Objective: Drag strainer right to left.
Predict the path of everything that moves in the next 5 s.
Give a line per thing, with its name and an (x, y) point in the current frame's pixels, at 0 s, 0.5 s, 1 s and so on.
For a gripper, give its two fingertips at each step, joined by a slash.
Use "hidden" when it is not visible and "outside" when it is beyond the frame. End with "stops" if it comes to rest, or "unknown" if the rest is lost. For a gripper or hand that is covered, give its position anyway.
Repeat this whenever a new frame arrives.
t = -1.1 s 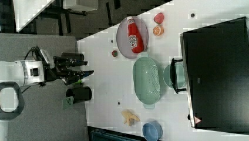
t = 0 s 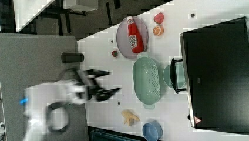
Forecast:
green oval strainer: (147, 81) (147, 81) (145, 81) (140, 82) (137, 84) (135, 86) (132, 86) (127, 87) (121, 88) (114, 87) (108, 87)
black two-finger gripper: (111, 73)/(121, 88) (146, 81)/(149, 97) (144, 74)/(146, 90) (139, 74)/(142, 91) (136, 76)/(141, 92) (134, 78)/(138, 93) (130, 80)/(131, 94) (124, 81)/(125, 94) (119, 81)/(120, 95) (110, 81)/(111, 94) (106, 82)/(107, 95)

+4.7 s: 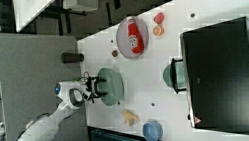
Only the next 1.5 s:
green oval strainer: (110, 86) (107, 87) (104, 88) (102, 89)
black two-finger gripper: (106, 81)/(107, 93) (105, 83)/(106, 96) (105, 86)/(105, 98) (104, 88)/(105, 100)

